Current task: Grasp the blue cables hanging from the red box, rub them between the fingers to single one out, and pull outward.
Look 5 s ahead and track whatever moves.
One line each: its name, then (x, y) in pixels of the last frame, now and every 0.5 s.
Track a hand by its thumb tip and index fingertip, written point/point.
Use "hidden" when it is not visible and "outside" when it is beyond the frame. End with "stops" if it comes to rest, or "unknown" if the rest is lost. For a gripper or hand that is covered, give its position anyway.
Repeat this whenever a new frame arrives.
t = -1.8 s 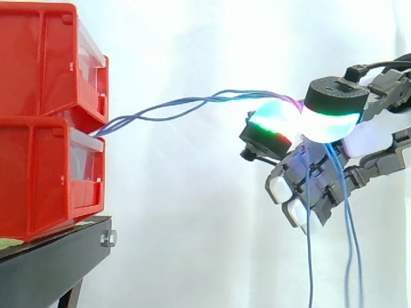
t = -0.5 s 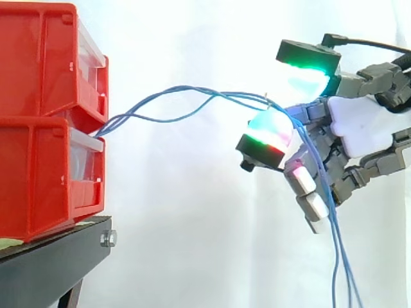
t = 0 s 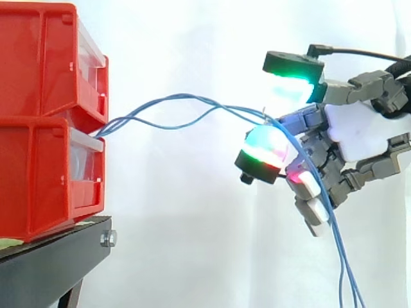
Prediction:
blue cable bundle: (267, 118) (256, 132) (259, 147) (260, 149) (261, 148) (261, 147) (261, 144) (260, 148) (251, 149) (246, 153) (250, 155)
robot hand with glowing fingertips: (286, 107)/(270, 133) (274, 130)/(259, 148) (290, 157)/(270, 158) (292, 161)/(269, 157) (286, 152)/(267, 154) (279, 142)/(266, 152) (272, 131)/(265, 151) (284, 150)/(267, 151) (288, 150)/(267, 149) (276, 133)/(267, 153) (285, 145)/(271, 154)

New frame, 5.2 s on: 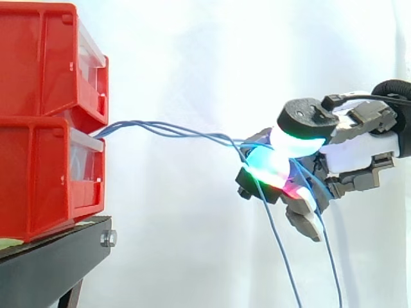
blue cable bundle: (252, 155) (244, 159) (243, 160) (241, 161) (240, 161) (239, 162) (232, 168) (233, 170) (233, 171) (226, 185) (224, 190)
robot hand with glowing fingertips: (289, 150)/(273, 154) (285, 147)/(270, 159) (297, 178)/(270, 161) (296, 173)/(272, 160) (295, 169)/(275, 160) (294, 164)/(278, 159) (305, 181)/(275, 159) (293, 162)/(273, 157) (285, 160)/(272, 160) (281, 192)/(269, 190) (280, 199)/(267, 199)

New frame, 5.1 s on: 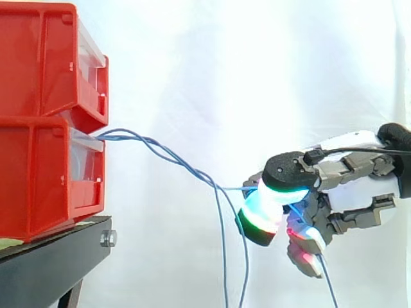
blue cable bundle: (224, 190) (218, 198) (220, 205) (222, 207) (225, 209) (225, 210) (224, 211) (222, 207) (218, 201) stops
robot hand with glowing fingertips: (279, 199)/(267, 199) (302, 231)/(291, 234) (303, 231)/(291, 234) (295, 211)/(286, 219) (288, 191)/(282, 203) (290, 196)/(283, 207) (292, 200)/(284, 210) (283, 185)/(272, 195) (276, 172)/(265, 184) stops

